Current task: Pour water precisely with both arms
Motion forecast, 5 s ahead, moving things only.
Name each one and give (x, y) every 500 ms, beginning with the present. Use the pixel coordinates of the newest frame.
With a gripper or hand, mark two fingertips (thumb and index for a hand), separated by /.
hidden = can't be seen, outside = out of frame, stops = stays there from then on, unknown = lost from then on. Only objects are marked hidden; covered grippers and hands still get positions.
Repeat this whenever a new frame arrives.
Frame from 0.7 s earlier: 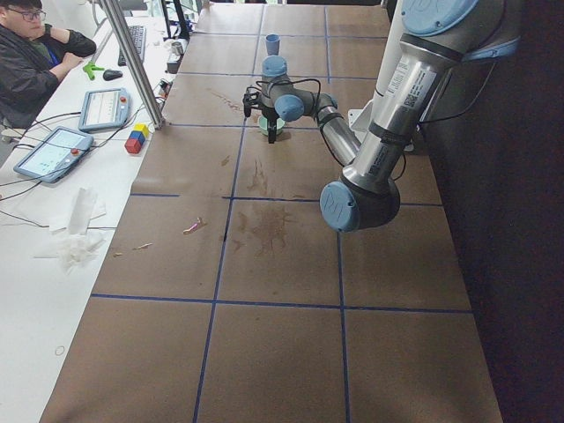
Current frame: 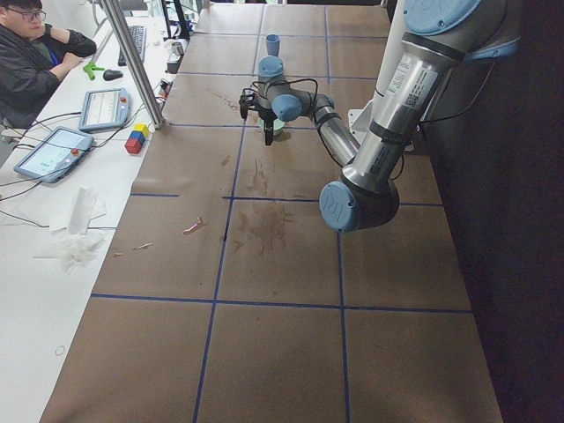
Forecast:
light green bowl: (271, 126) (271, 126) (271, 126) (271, 126) (271, 126) (271, 126) (266, 133) (261, 141) (257, 146) hidden hidden
human hand on the left: (77, 56)/(83, 60) (74, 55)/(80, 59) (75, 58)/(82, 61) (88, 68)/(94, 71) (87, 69)/(93, 73) (86, 70)/(92, 74) (82, 68)/(87, 72) (77, 65)/(83, 69) stops
human hand on the right: outside outside outside outside outside (22, 41)/(18, 34) (43, 45)/(42, 42) (65, 50)/(68, 50) (81, 54)/(86, 56) stops
robot's left gripper: (269, 145)/(268, 127) (275, 142)/(272, 126) (277, 138)/(273, 122) (277, 138)/(273, 123) (275, 135)/(274, 130) (274, 132)/(274, 132) (270, 126)/(270, 126) (267, 134)/(266, 133) (258, 169)/(258, 169) (249, 218)/(249, 217) (250, 245)/(250, 244)

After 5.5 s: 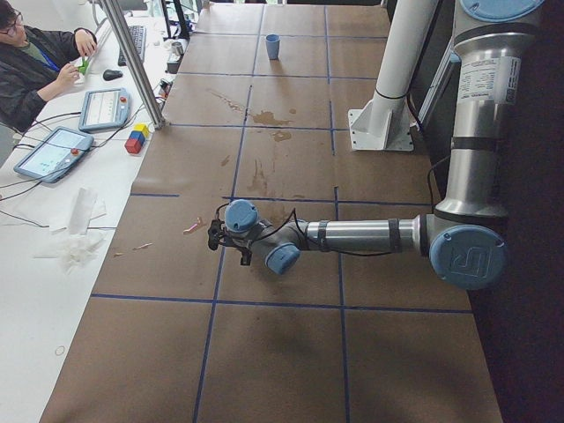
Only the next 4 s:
robot's left gripper: (250, 253)/(250, 252) (253, 250)/(253, 249) (258, 248)/(259, 247) (261, 249)/(261, 248) (260, 254)/(262, 240) (249, 256)/(255, 231) (234, 275)/(244, 249) (236, 290)/(245, 261) (257, 305)/(263, 274)

